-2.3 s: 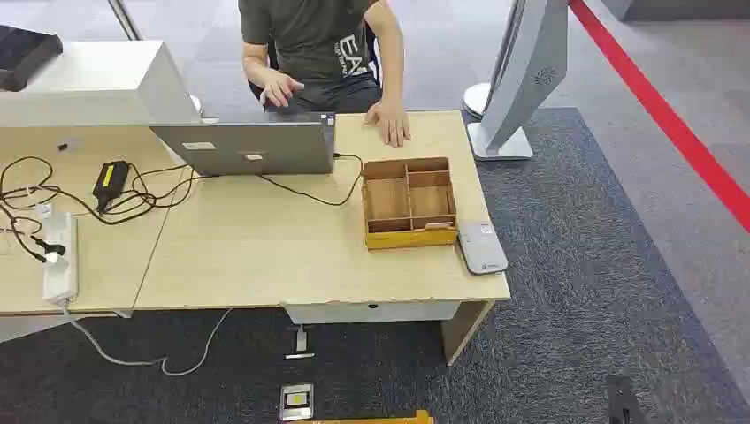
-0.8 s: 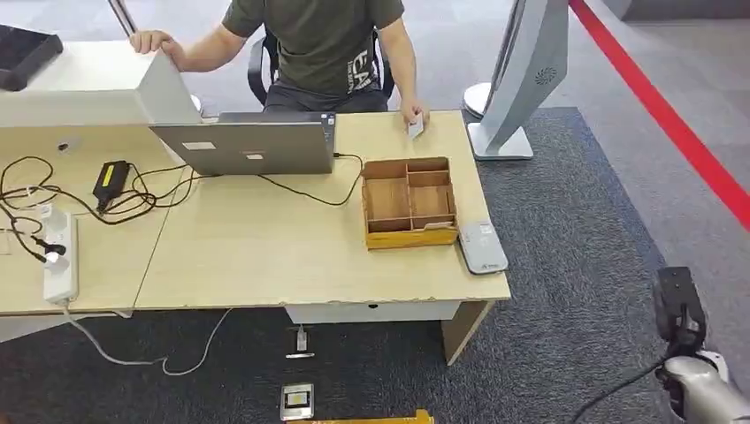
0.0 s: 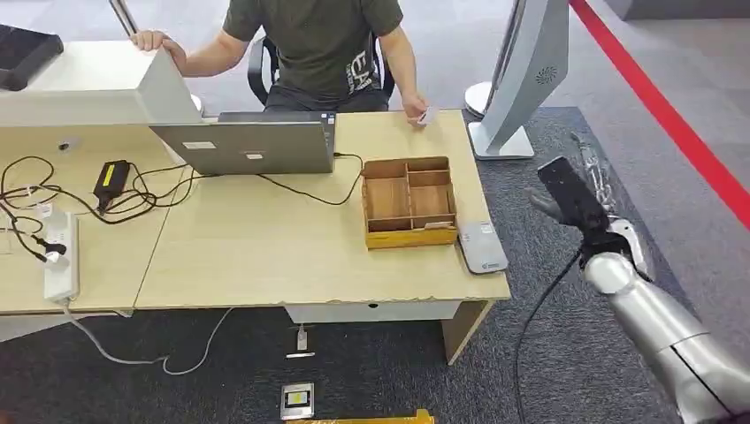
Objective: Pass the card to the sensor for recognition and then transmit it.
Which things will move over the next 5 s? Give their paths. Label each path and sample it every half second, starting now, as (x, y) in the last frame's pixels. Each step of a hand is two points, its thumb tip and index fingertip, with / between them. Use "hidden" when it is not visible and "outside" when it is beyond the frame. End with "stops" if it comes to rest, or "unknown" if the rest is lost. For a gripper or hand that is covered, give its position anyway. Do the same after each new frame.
white ID card: (424, 117) (460, 137) (490, 157) (495, 171) hidden hidden hidden hidden (468, 239) (469, 238) hidden
robot hand: (531, 197)/(574, 134) (505, 182)/(531, 123) (486, 172)/(499, 121) (494, 178)/(511, 148) (497, 189)/(510, 165) (500, 199)/(510, 181) (490, 212)/(499, 195) (478, 225)/(486, 208) (468, 236)/(476, 219) (471, 237)/(479, 220) (473, 222)/(480, 205)
human hand on the right: (415, 119)/(425, 116) (449, 132)/(463, 130) (478, 147)/(494, 145) (476, 161)/(492, 160) (449, 153)/(461, 155) (421, 145)/(430, 151) (416, 143)/(424, 150) stops

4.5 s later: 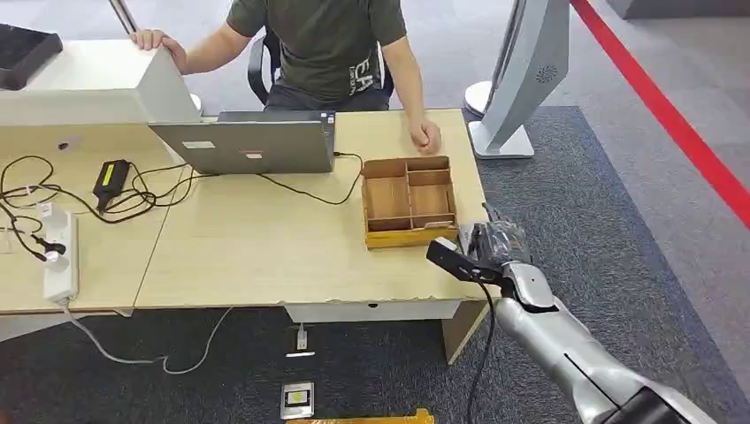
white ID card: (469, 238) hidden hidden hidden hidden hidden (382, 126) (382, 135) stops
robot hand: (471, 237)/(479, 220) (473, 221)/(480, 204) (465, 175)/(472, 156) (439, 158)/(447, 138) (435, 155)/(443, 134) (434, 160)/(437, 120) (432, 178)/(439, 120) (427, 234)/(456, 169) (426, 270)/(452, 203) (429, 268)/(442, 209) (433, 259)/(440, 207)
human hand on the left: (169, 43)/(158, 46) (169, 43)/(158, 46) (169, 43)/(158, 46) (169, 43)/(158, 46) (169, 43)/(158, 46) (168, 43)/(158, 46) (194, 49)/(181, 46) (266, 73)/(255, 71) (293, 87)/(287, 98) (300, 86)/(295, 97) (308, 86)/(304, 97)
human hand on the right: (416, 143)/(424, 150) (416, 143)/(424, 150) (415, 142)/(423, 149) (407, 131)/(420, 144) (420, 144)/(430, 152) (397, 127)/(406, 134) (375, 117)/(382, 125) (371, 129)/(380, 139) (374, 129)/(383, 143) stops

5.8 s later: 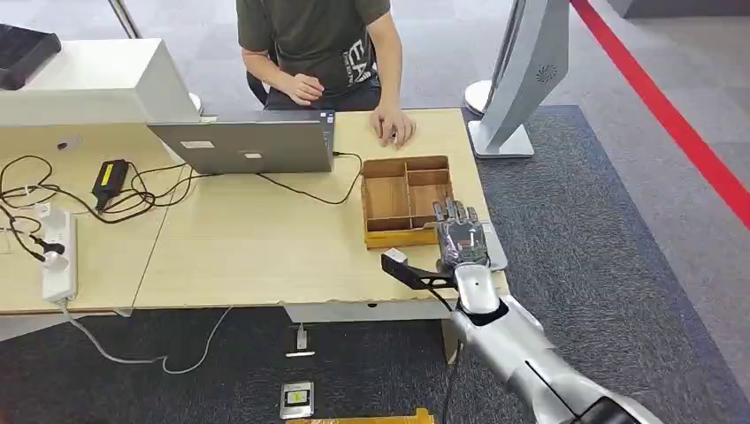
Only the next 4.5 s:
brown card: (438, 227) (438, 227) (438, 227) (439, 232) (437, 236) (434, 233) (429, 217) (423, 193) (417, 170) (403, 168)
robot hand: (438, 244)/(436, 204) (440, 241)/(438, 204) (442, 238)/(441, 205) (444, 238)/(447, 210) (444, 240)/(450, 215) (442, 237)/(447, 211) (437, 221)/(442, 193) (431, 197)/(436, 167) (424, 172)/(430, 141) (410, 170)/(415, 137)
human hand on the right: (377, 132)/(384, 143) (377, 134)/(385, 144) (377, 135)/(385, 145) (378, 134)/(386, 145) (377, 131)/(385, 143) (375, 130)/(385, 144) (380, 128)/(393, 143) (388, 125)/(404, 141) (397, 122)/(416, 139) (395, 143)/(409, 145)

